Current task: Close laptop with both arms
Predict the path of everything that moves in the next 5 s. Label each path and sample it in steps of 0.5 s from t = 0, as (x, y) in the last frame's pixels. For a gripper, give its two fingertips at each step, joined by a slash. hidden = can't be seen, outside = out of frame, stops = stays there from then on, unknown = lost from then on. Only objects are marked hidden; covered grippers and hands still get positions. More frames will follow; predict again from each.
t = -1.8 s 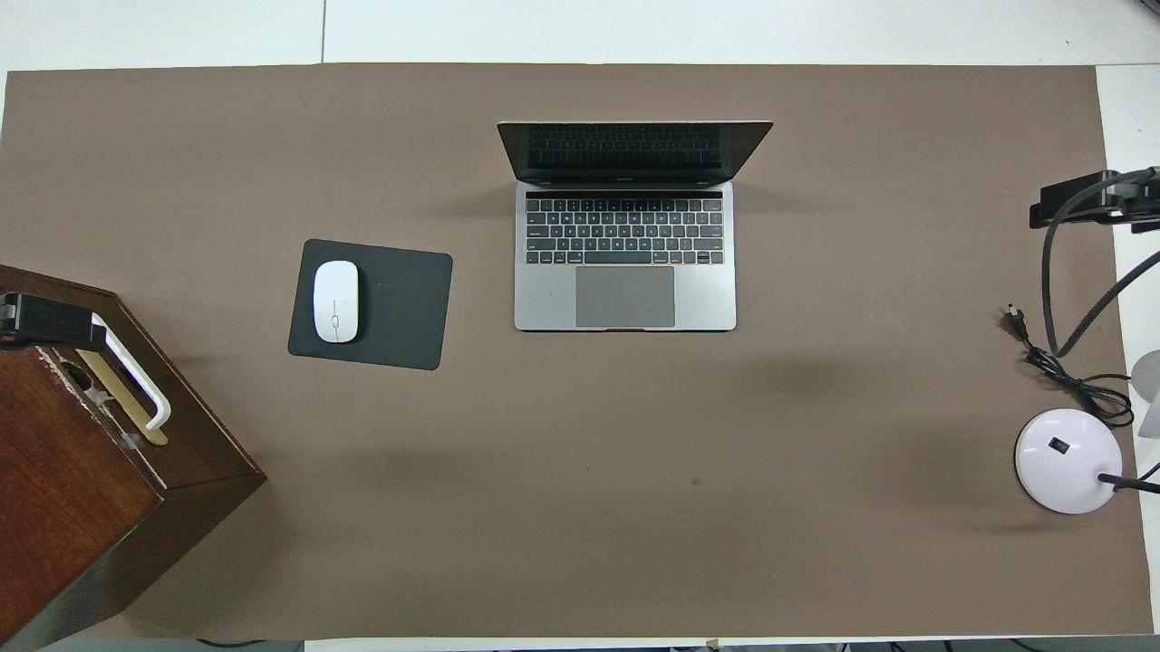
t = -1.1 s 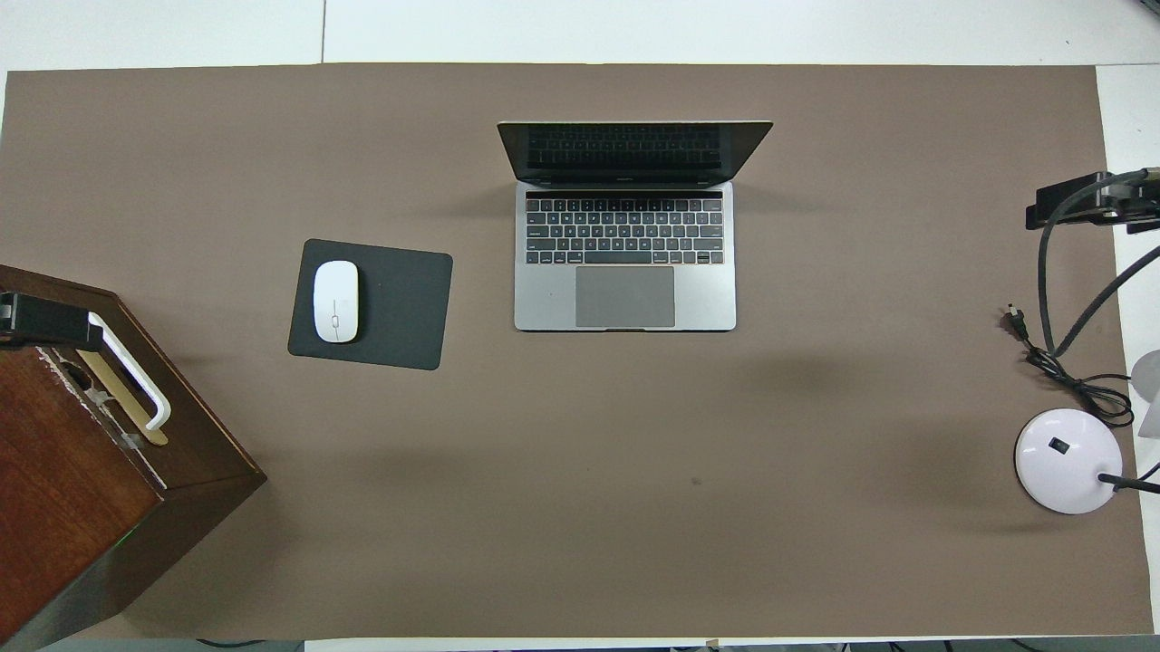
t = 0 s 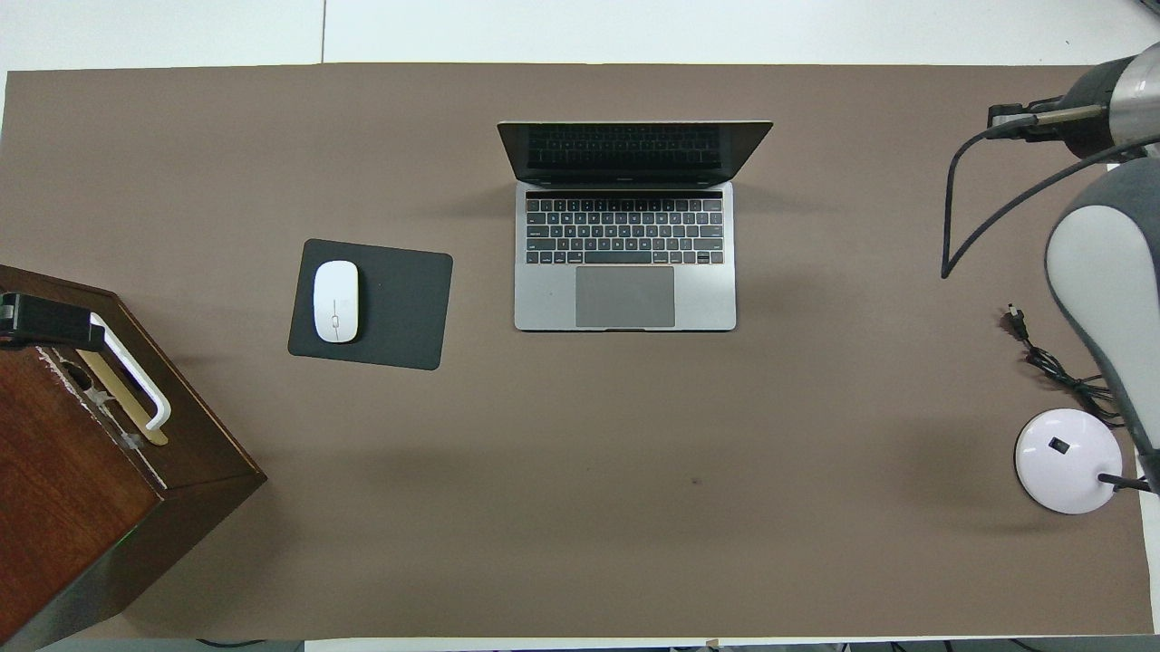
robot's left gripper: (89, 337)/outside (89, 337)/outside (91, 336)/outside (86, 333)/(3, 345) (58, 323)/(57, 323) (105, 276)/(104, 276) (254, 243)/(253, 243) (406, 249)/(405, 249) (496, 288)/(495, 288) (539, 303)/(538, 303) (540, 304)/(539, 303)
robot's right gripper: (999, 124)/(993, 124) (925, 64)/(924, 64) (879, 26)/(878, 26) (830, 12)/(829, 12) (749, 30)/(748, 30) (695, 47)/(694, 47) (682, 49)/(681, 49) (673, 61)/(672, 61) (649, 76)/(648, 76) stops

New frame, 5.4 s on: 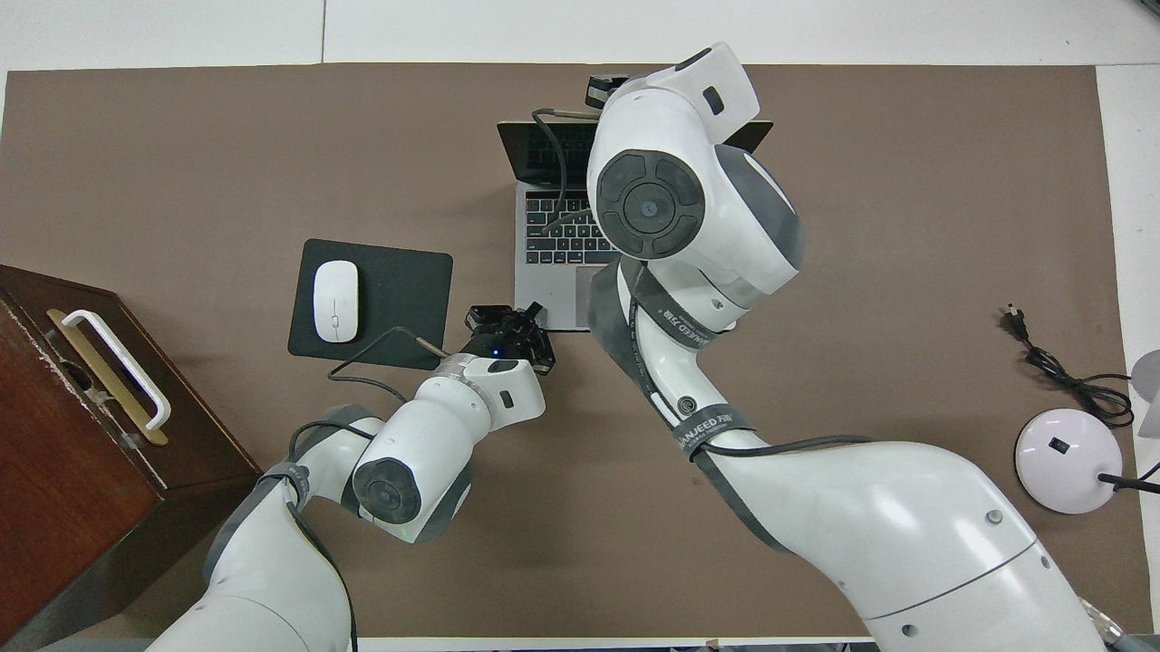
silver laptop: (629, 225) (629, 232) (628, 246) (627, 255) stops
robot's right gripper: (650, 82)/(650, 81) (632, 117)/(631, 117) (621, 157)/(620, 156) (635, 193)/(635, 193) (634, 207)/(633, 207) (627, 229)/(627, 229) (628, 252)/(627, 252) (628, 254)/(627, 254) (642, 259)/(642, 259) (674, 241)/(674, 241) (749, 205)/(749, 205)

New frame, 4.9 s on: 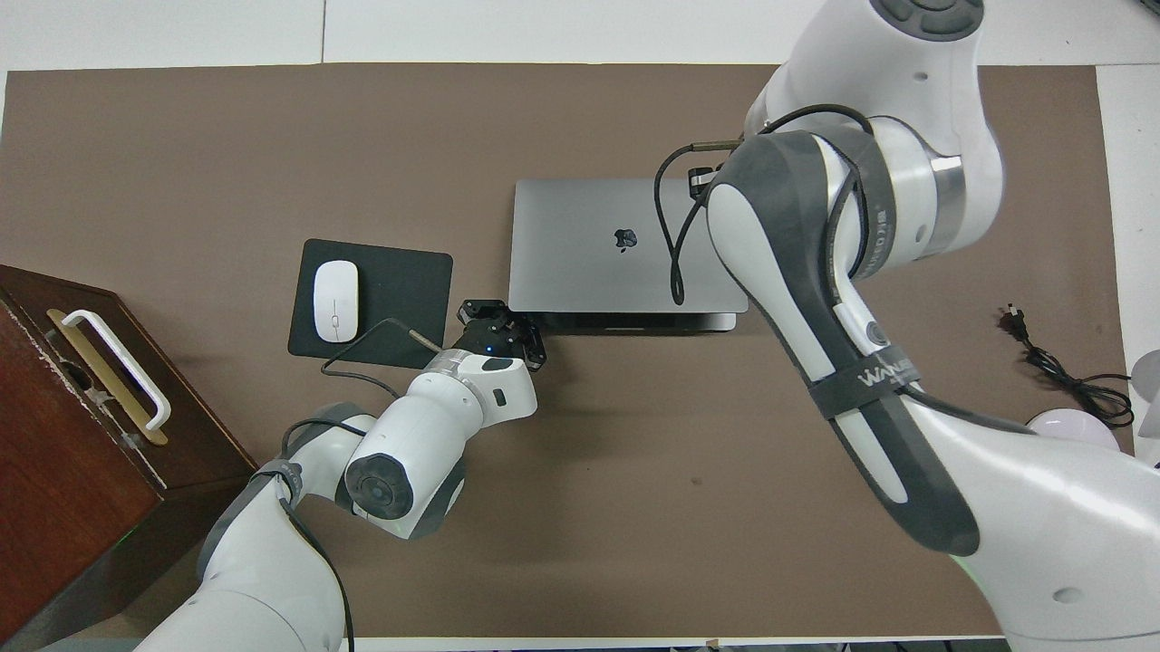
robot's left gripper: (527, 300)/(527, 300) (523, 299)/(523, 299) (485, 302)/(484, 302) (427, 311)/(426, 311) (314, 291)/(310, 290) (240, 296)/(186, 286) (169, 294)/(82, 288) (104, 308)/(8, 304) (141, 321)/(50, 320) (146, 351)/(56, 353) (127, 330)/(33, 331)
robot's right gripper: (720, 215)/(719, 215) (846, 182)/(845, 182) (979, 148)/(919, 167) outside/(1059, 144) (1151, 153)/(1042, 184) (1147, 236)/(1038, 250) (1157, 238)/(1048, 250) outside/(1063, 249) outside/(1064, 250) outside/(1060, 253) outside/(1056, 255)

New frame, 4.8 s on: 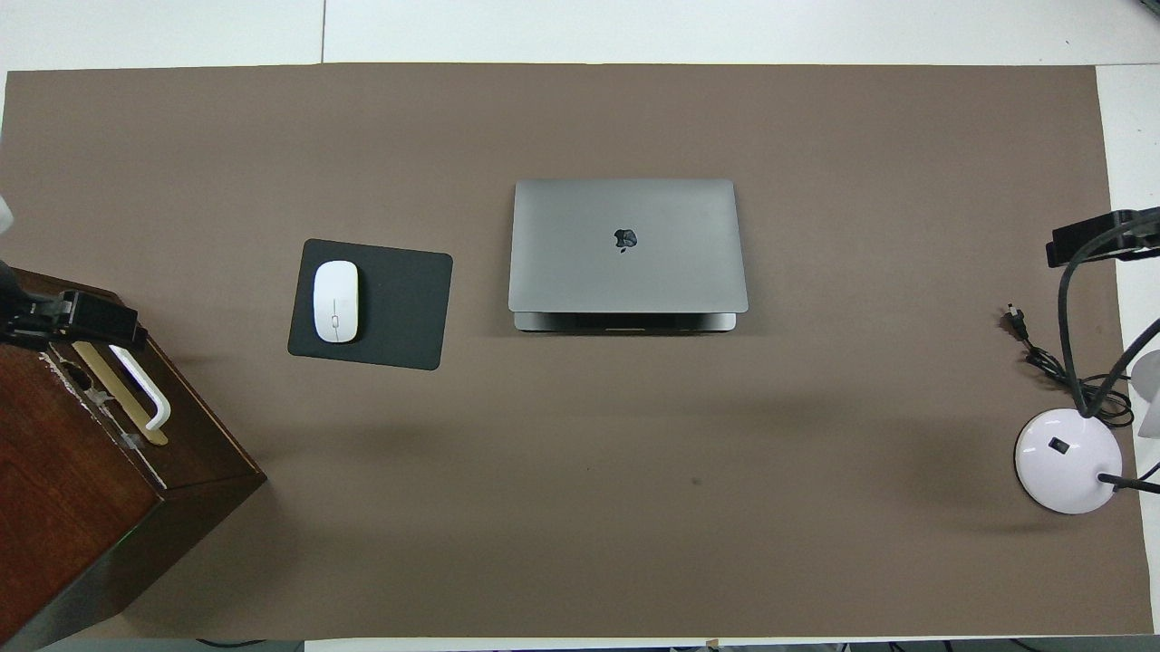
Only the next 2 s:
robot's left gripper: (134, 339)/(42, 340) (128, 329)/(35, 330) (126, 328)/(33, 329) (122, 319)/(28, 320) (122, 319)/(27, 320)

